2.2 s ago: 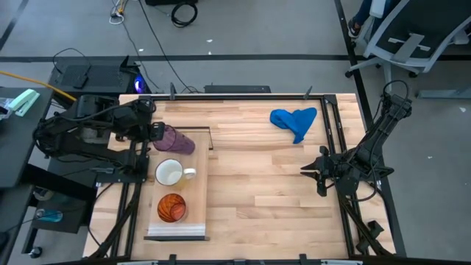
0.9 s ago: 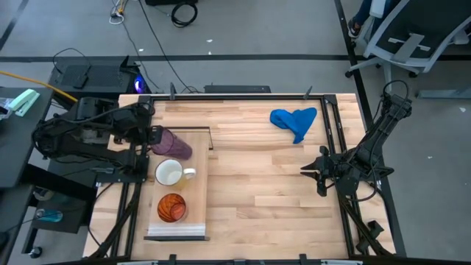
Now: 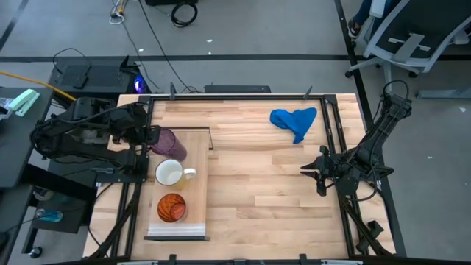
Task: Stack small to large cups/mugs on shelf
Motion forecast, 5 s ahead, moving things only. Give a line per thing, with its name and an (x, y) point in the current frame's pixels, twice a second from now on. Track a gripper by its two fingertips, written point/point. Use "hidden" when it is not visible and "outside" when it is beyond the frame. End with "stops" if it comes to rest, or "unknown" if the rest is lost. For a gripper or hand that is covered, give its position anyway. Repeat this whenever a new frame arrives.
robot's left gripper: (154, 142)/(156, 142) (152, 142)/(157, 142) (154, 140)/(159, 140) (155, 133)/(160, 132) (144, 110)/(148, 111) (134, 106)/(139, 108) (137, 122)/(141, 123) (138, 131)/(140, 132) (142, 138)/(144, 139) (143, 144)/(143, 145) (145, 143)/(145, 143)
robot's right gripper: (300, 172)/(301, 168) (300, 172)/(301, 168) (300, 172)/(301, 168) (300, 172)/(301, 168) (300, 172)/(300, 168) (298, 165)/(299, 161) (296, 156)/(298, 153) (293, 154)/(294, 152) (283, 156)/(284, 153) (261, 164)/(261, 163) (223, 187)/(223, 187)

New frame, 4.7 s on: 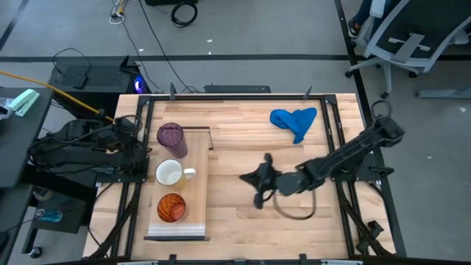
robot's left gripper: (144, 143)/(145, 144) (145, 143)/(145, 143) (145, 142)/(145, 142) (145, 142)/(145, 142) (145, 141)/(145, 142) (145, 141)/(145, 141) (145, 141)/(145, 141) (145, 141)/(145, 141) (145, 141)/(145, 141) (151, 138)/(152, 139) (149, 132)/(149, 132)
robot's right gripper: (240, 176)/(240, 175) (209, 196)/(209, 196) (193, 208)/(193, 208) (188, 207)/(188, 207) (187, 208)/(187, 208) (186, 209)/(186, 209) (185, 209)/(185, 209) (184, 208)/(184, 208) (196, 203)/(196, 203) (222, 187)/(222, 186) (248, 185)/(248, 184)

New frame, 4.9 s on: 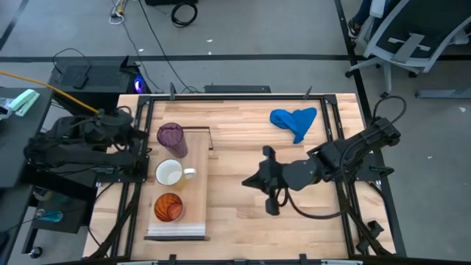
robot's left gripper: (150, 134)/(150, 134) (141, 125)/(142, 126) (136, 115)/(136, 115) (127, 88)/(127, 89) (118, 61)/(120, 62) (143, 81)/(144, 82) (152, 91)/(153, 92) (128, 56)/(129, 56) (97, 47)/(98, 47) (72, 53)/(73, 53) (46, 71)/(47, 71)
robot's right gripper: (242, 186)/(242, 185) (262, 174)/(262, 173) (275, 158)/(275, 158) (273, 122)/(273, 121) (288, 60)/(289, 60) (303, 66)/(303, 65) (304, 90)/(304, 89) (315, 61)/(315, 61) (336, 52)/(336, 52) (343, 55)/(343, 54) (373, 62)/(373, 61)

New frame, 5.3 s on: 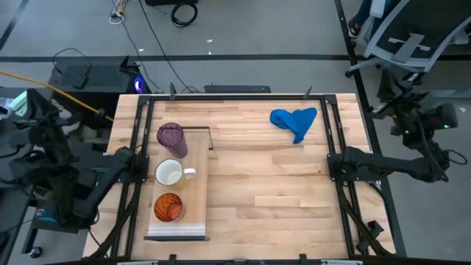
robot's left gripper: (31, 84)/(32, 84) (38, 86)/(40, 86) (76, 82)/(77, 82) (101, 84)/(102, 84) (119, 87)/(120, 87) (131, 91)/(132, 91) (134, 93)/(135, 93) stops
robot's right gripper: (383, 68)/(383, 68) (399, 82)/(399, 82) (352, 88)/(353, 87) (322, 99)/(323, 98) (316, 102)/(316, 102) (311, 106)/(311, 106) (309, 108)/(309, 108) stops

